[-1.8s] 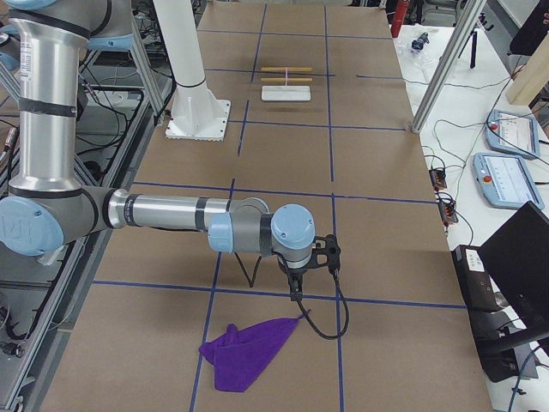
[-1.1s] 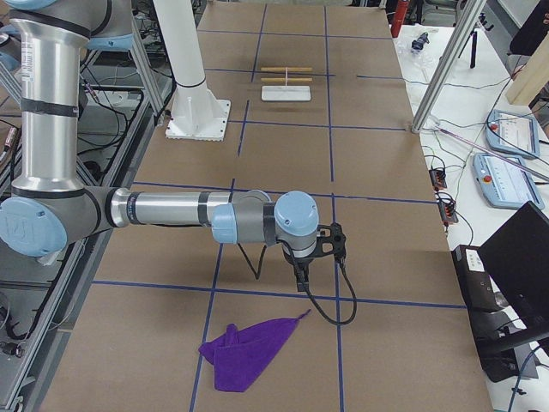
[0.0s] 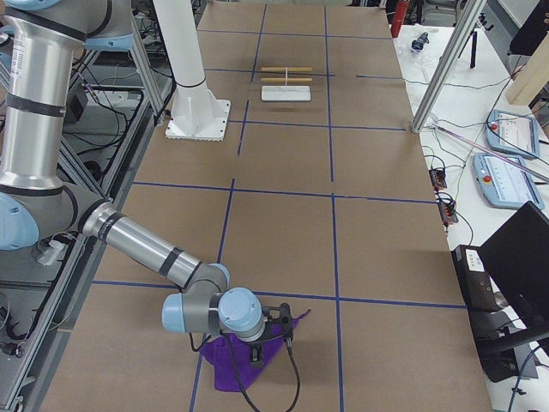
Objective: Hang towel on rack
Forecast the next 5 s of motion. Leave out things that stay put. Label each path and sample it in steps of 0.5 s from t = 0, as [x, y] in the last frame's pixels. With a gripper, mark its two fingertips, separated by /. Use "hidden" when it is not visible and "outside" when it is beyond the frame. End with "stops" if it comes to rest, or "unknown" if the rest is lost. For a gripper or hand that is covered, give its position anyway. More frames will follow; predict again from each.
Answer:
purple towel: [246, 350] [246, 350] [246, 350] [246, 350] [249, 348] [254, 343] [260, 338] [291, 301] [323, 253] [358, 186] [370, 134]
robot's right gripper: [257, 323]/[260, 356] [230, 334]/[237, 365] [225, 340]/[232, 370] [221, 343]/[227, 374] [223, 343]/[230, 373] [232, 349]/[236, 363] [239, 345]/[241, 349] [269, 311]/[271, 315] [331, 251]/[333, 254] [373, 180]/[375, 183] [370, 125]/[372, 128]

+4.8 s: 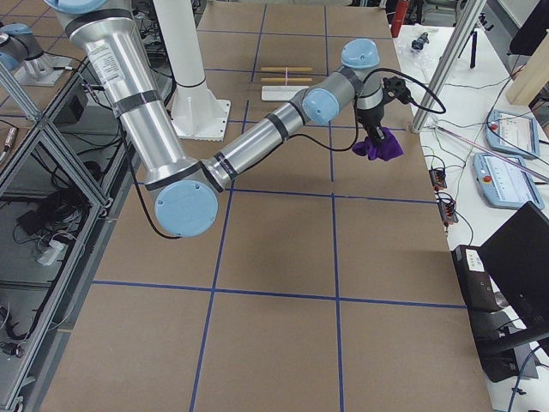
purple towel: [378, 146] [357, 116] [336, 87] [325, 71] [324, 68] [323, 67] [322, 66] [322, 66] [322, 66] [322, 68] [321, 77]
robot's left gripper: outside [329, 8]/[330, 8] [328, 29]/[335, 24] [321, 57]/[332, 50] [319, 68]/[336, 60] [319, 73]/[337, 66] [316, 75]/[334, 68] [316, 76]/[334, 69] [316, 77]/[333, 70] [323, 77]/[326, 76] [324, 75]/[324, 74]
robot's right gripper: [374, 144]/[376, 146] [357, 102]/[358, 105] [330, 77]/[331, 80] [320, 71]/[321, 74] [320, 68]/[321, 70] [318, 66]/[319, 68] [318, 66]/[319, 68] [318, 66]/[319, 68] [318, 66]/[319, 68] [318, 66]/[319, 68] [315, 62]/[317, 67]

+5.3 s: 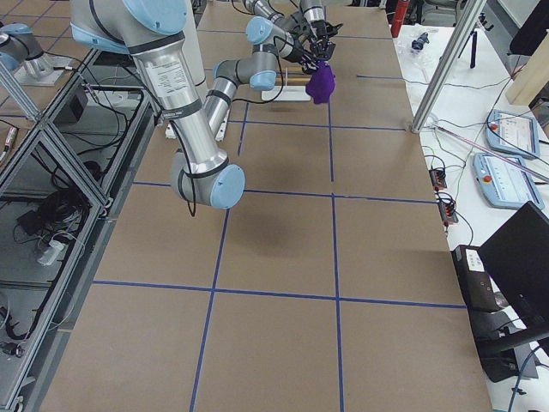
purple towel: [321, 83] [319, 86] [317, 88] [314, 79] [301, 77] [290, 78] [282, 79] [281, 77] [282, 74] [283, 76] [282, 84]
robot's left gripper: [323, 74]/[324, 74] [323, 73]/[323, 73] [322, 65]/[323, 65] [320, 54]/[321, 53] [308, 59]/[309, 59] [299, 58]/[299, 58] [288, 58]/[288, 58] [286, 46]/[286, 47] [293, 40]/[293, 40] [295, 43]/[295, 44] [292, 42]/[298, 49]
robot's right gripper: [310, 56]/[316, 70] [302, 59]/[311, 77] [301, 75]/[310, 96] [314, 114]/[321, 137] [310, 171]/[320, 192] [295, 209]/[305, 231] [293, 225]/[300, 249] [296, 224]/[303, 248] stops

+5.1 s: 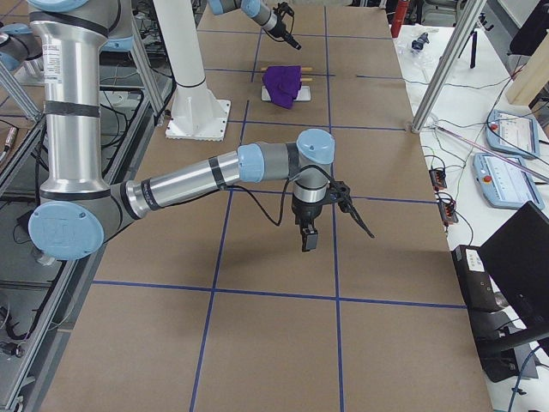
robot's left gripper: [291, 41]/[299, 49] [292, 33]/[299, 43] [290, 31]/[293, 44] [298, 22]/[297, 34] [319, 3]/[316, 14] outside outside/[311, 0] outside stops
robot's right gripper: [299, 224]/[306, 249] [301, 222]/[308, 247] [302, 224]/[309, 250] [301, 233]/[307, 260] [299, 239]/[303, 268] [296, 255]/[298, 286] stops

